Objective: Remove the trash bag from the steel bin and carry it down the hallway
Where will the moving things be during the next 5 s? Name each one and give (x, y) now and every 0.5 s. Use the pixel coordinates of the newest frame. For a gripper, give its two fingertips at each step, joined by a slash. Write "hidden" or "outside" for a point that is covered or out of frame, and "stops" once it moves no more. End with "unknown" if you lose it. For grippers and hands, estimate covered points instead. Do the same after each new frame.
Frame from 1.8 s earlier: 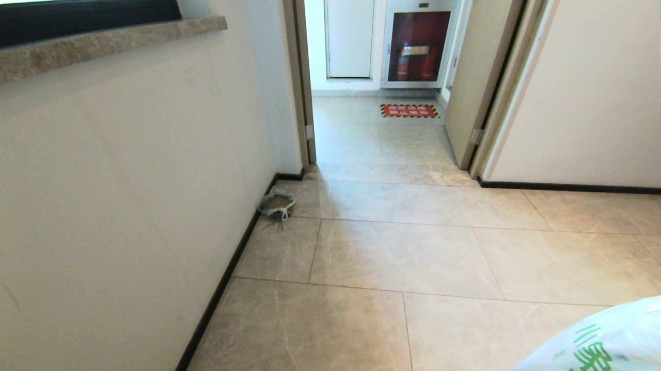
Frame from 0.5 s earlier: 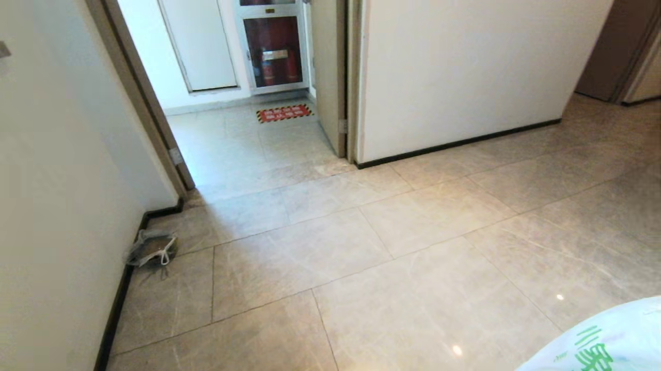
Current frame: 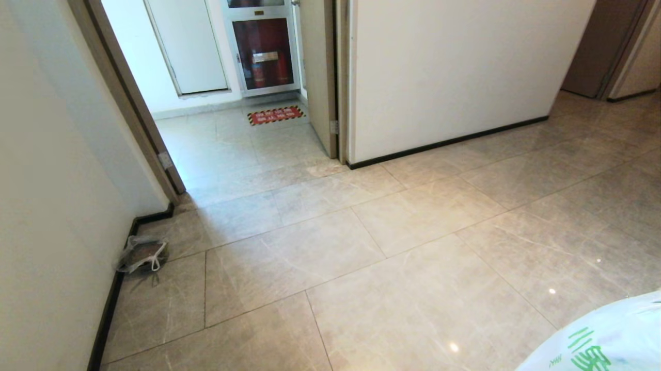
white plastic bag with green print: (615, 352) (615, 353) (615, 353) (610, 351) (604, 345) (599, 340) (598, 333) (598, 336) (576, 308) (538, 282) (504, 289)
robot's right gripper: outside outside outside outside outside outside outside outside (637, 298)/(639, 298) (556, 261)/(558, 261) (524, 268)/(525, 268)

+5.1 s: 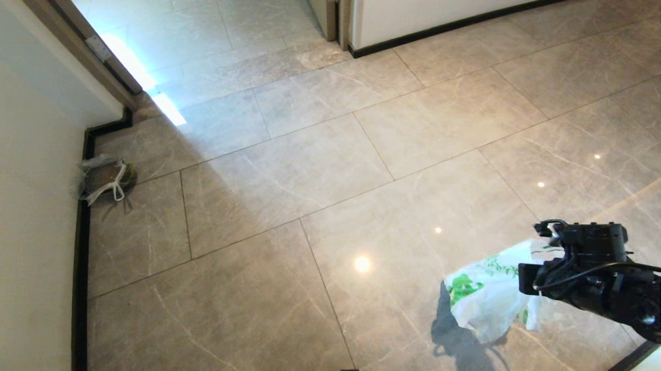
white plastic bag with green print: (500, 290) (486, 284) (486, 286) (476, 296) (445, 301) (429, 304) stops
robot's right gripper: (521, 269)/(522, 269) (510, 279)/(511, 279) (502, 280)/(525, 279) (510, 262)/(551, 261) (536, 250)/(568, 249) (613, 277)/(614, 277) outside outside stops

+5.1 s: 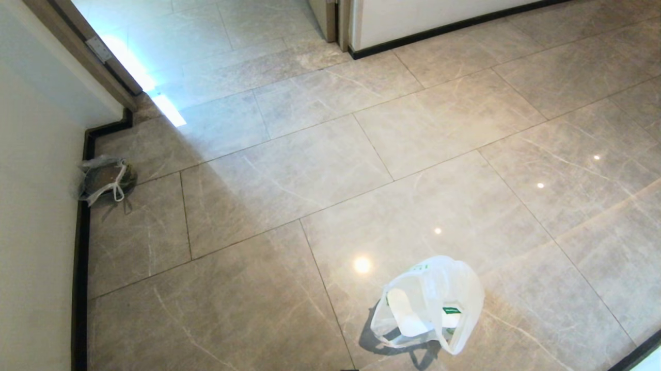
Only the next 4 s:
white plastic bag with green print: (429, 304) (428, 305) (428, 307) (426, 315) (423, 328) (422, 343) (421, 357) (422, 367) (423, 370)

